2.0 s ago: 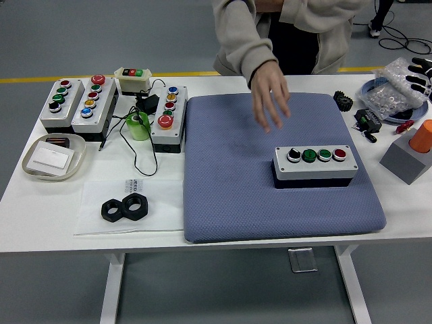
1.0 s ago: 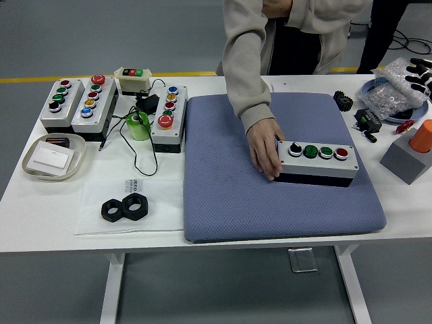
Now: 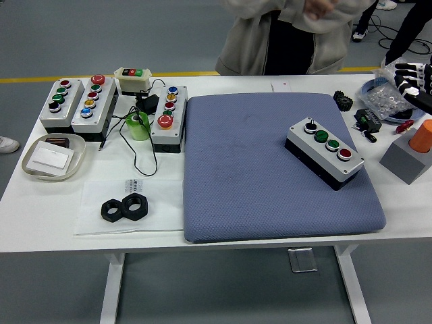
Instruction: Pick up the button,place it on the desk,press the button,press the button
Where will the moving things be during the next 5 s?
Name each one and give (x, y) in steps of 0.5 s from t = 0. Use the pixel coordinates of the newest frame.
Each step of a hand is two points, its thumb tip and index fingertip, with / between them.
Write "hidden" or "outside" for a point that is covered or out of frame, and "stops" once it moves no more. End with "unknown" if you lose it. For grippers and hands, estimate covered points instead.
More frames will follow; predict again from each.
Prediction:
grey four-button control box: (324, 153) (324, 153) (324, 153) (324, 153) (324, 153) (324, 153) (327, 153) (324, 156) (316, 163) (310, 169) (309, 172)
five-fingered robot hand: (398, 80)/(395, 66) (341, 114)/(351, 73) (306, 139)/(321, 90) (302, 151)/(319, 105) (310, 159)/(323, 115) (314, 161)/(325, 123) (316, 161)/(326, 126) (316, 166)/(322, 130) (313, 175)/(308, 137) (312, 183)/(296, 144) (311, 186)/(292, 147)

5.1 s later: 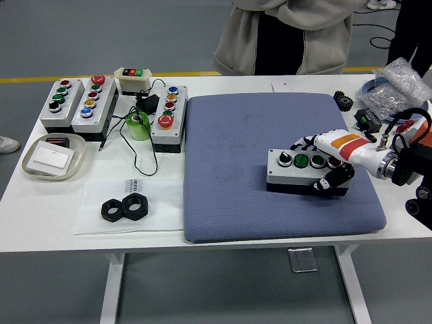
five-fingered robot hand: (311, 187)/(291, 148) (314, 193)/(290, 154) (316, 193)/(290, 154) (320, 192)/(291, 153) (324, 191)/(293, 151) (322, 188)/(292, 145) (319, 183)/(294, 136) (314, 143)/(309, 91) (351, 97)/(352, 73) (352, 112)/(352, 104) (340, 149)/(340, 142)

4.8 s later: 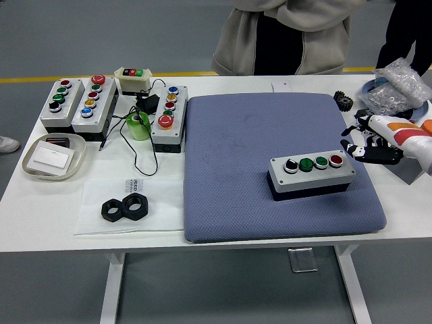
human hand: outside outside outside outside outside outside outside outside outside (330, 10)/(338, 13) (291, 90)/(291, 100)
five-fingered robot hand: (342, 142)/(342, 134) (338, 161)/(337, 155) (337, 164)/(336, 159) (335, 167)/(335, 162) (332, 160)/(332, 153) (323, 158)/(323, 153) (317, 167)/(319, 159) (320, 162)/(320, 152) (335, 124)/(335, 114) (370, 84)/(378, 62) outside

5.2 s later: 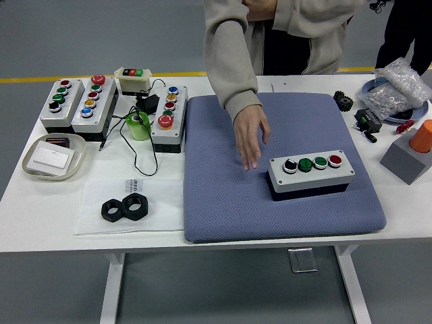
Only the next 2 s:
grey four-button control box: (311, 176) (311, 176) (315, 167) (324, 151) (327, 155)
human hand: (265, 143)/(259, 158) (280, 155)/(287, 183) (293, 142)/(291, 171) (322, 119)/(301, 138) (325, 124)/(302, 140)

